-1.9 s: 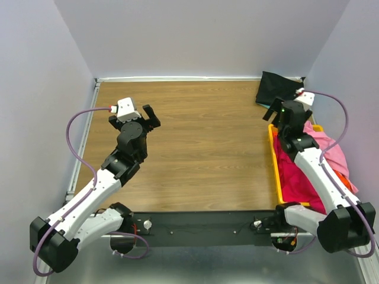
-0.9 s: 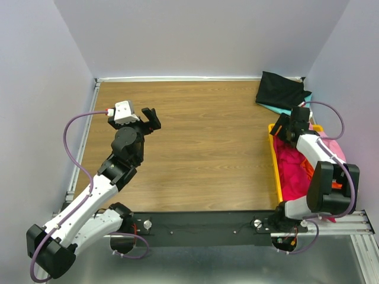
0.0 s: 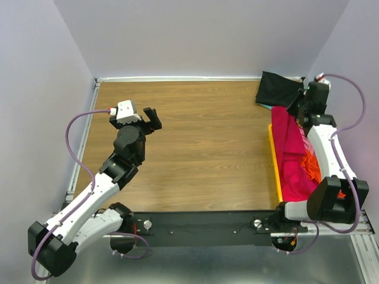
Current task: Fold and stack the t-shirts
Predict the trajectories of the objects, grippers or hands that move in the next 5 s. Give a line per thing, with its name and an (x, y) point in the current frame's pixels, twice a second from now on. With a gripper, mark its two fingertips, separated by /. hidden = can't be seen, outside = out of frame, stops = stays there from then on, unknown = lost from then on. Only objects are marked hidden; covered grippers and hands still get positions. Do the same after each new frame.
crimson t-shirt: (294, 160) (292, 134) (281, 102) (259, 97) (217, 97) (195, 102) (193, 111) (192, 118) stops
robot's left gripper: (132, 114)/(154, 109) (130, 115)/(152, 110) (131, 116)/(153, 111) (131, 116)/(152, 111) (134, 115)/(156, 111) (164, 127)/(183, 127) (166, 140)/(184, 140) (153, 134)/(170, 131) (155, 128)/(168, 125) stops
robot's right gripper: (290, 107)/(290, 107) (310, 55)/(310, 55) (308, 6)/(308, 6) outside (219, 4)/(219, 4) (206, 31)/(220, 34) (206, 107)/(220, 110) (201, 127)/(216, 128) (198, 131)/(213, 131) (198, 137)/(212, 136) (209, 135)/(209, 135)

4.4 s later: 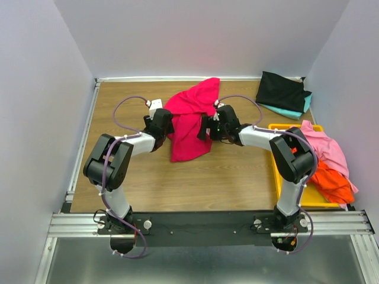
crimson t-shirt: (192, 118) (194, 119) (218, 118) (220, 119) (220, 120) (220, 120) (220, 120) (214, 121) (203, 123) (200, 124) (199, 124)
robot's left gripper: (155, 128)/(168, 125) (155, 128)/(168, 125) (163, 127)/(179, 126) (182, 119)/(198, 119) (208, 101)/(222, 105) (217, 108)/(230, 113) (216, 110)/(224, 113) (211, 109)/(211, 109) (177, 104)/(177, 104) (175, 113)/(175, 113) (173, 119)/(173, 119)
robot's right gripper: (198, 136)/(212, 136) (205, 137)/(205, 137) (235, 112)/(235, 112) (232, 120)/(245, 122) (229, 141)/(242, 144) (231, 139)/(244, 142) (232, 139)/(245, 143) (230, 143)/(243, 145) (214, 149)/(226, 150) (213, 143)/(226, 144) (222, 136)/(222, 136)

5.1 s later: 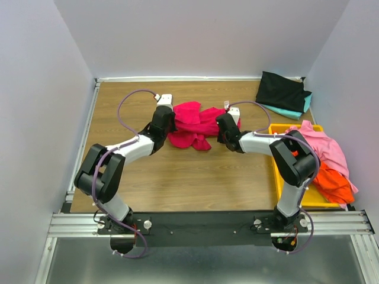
crimson t-shirt: (198, 124) (198, 124) (188, 127) (205, 117) (207, 112) (207, 114) (207, 115) (207, 115) (207, 115) (206, 117) (204, 120)
robot's left gripper: (172, 120)/(172, 120) (167, 119)/(167, 119) (148, 120)/(148, 120) (138, 121)/(138, 121) (148, 132)/(149, 132) (145, 137)/(159, 133) (175, 131)/(186, 131) (171, 134)/(181, 134) (174, 133)/(177, 133) (168, 121)/(168, 121) (162, 121)/(162, 121)
robot's right gripper: (222, 136)/(222, 136) (223, 136)/(223, 136) (233, 106)/(233, 106) (252, 71)/(252, 71) (239, 47)/(239, 47) (217, 103)/(235, 104) (227, 123)/(244, 126) (227, 120)/(244, 124) (227, 121)/(244, 124) (226, 129)/(241, 132) (229, 124)/(240, 127)

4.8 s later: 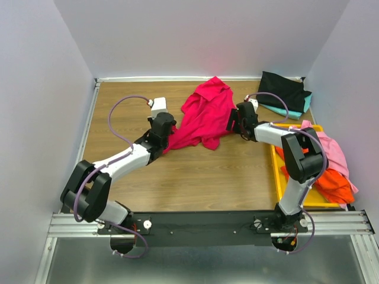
crimson t-shirt: (204, 118) (203, 123) (201, 128) (202, 129) (203, 128) stops
robot's left gripper: (164, 122)/(164, 122) (156, 120)/(156, 120) (136, 112)/(136, 112) (119, 117)/(119, 117) (121, 120)/(121, 120) (122, 118)/(122, 118) (123, 118)/(123, 118) (123, 118)/(123, 118) (123, 118)/(123, 118) (123, 118)/(123, 118) (121, 113)/(121, 113)
robot's right gripper: (228, 126)/(242, 129) (236, 124)/(236, 124) (253, 106)/(253, 106) (239, 98)/(239, 98) (229, 109)/(243, 111) (239, 112)/(252, 116) (241, 114)/(248, 116) (243, 115)/(248, 116) (246, 114)/(247, 114) (246, 116)/(246, 116) (252, 94)/(252, 94)

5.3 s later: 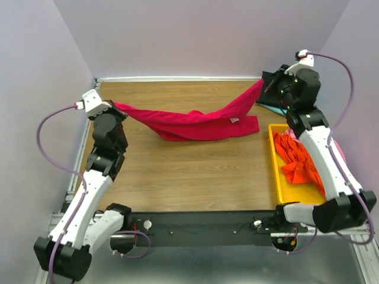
crimson t-shirt: (198, 121) (189, 117) (204, 146) (199, 130) (191, 99) (188, 113) (191, 134) (189, 138) (187, 135) stops
robot's left gripper: (110, 100)/(110, 100) (66, 100)/(66, 100) (62, 94)/(62, 94) (99, 79)/(99, 79) (58, 91)/(58, 91) (21, 114)/(21, 114) (94, 76)/(94, 76) (101, 77)/(120, 70) (115, 99)/(134, 94) (125, 115)/(142, 110) (127, 119)/(143, 114)
robot's right gripper: (265, 76)/(265, 76) (315, 48)/(315, 48) (334, 41)/(334, 41) (278, 41)/(278, 41) (306, 32)/(306, 32) (365, 10)/(365, 10) (268, 18)/(268, 18) (231, 69)/(247, 73) (233, 97)/(249, 101) (213, 125)/(228, 126) (209, 128)/(224, 129)

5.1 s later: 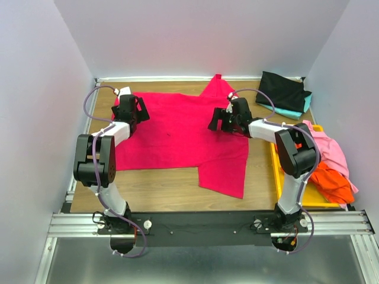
robot's left gripper: (127, 119)/(143, 114) (121, 126)/(138, 119) (116, 138)/(131, 128) (118, 137)/(132, 127) (115, 134)/(129, 124) (106, 148)/(116, 132) (111, 164)/(117, 149) (114, 167)/(119, 154) (115, 168)/(117, 161) (113, 165)/(115, 158) (115, 161)/(116, 160)
robot's right gripper: (209, 127)/(223, 129) (210, 121)/(223, 124) (215, 118)/(228, 123) (216, 120)/(229, 125) (216, 121)/(229, 125) (230, 107)/(242, 112) (245, 105)/(254, 113) (246, 106)/(254, 114) (247, 106)/(255, 113) stops

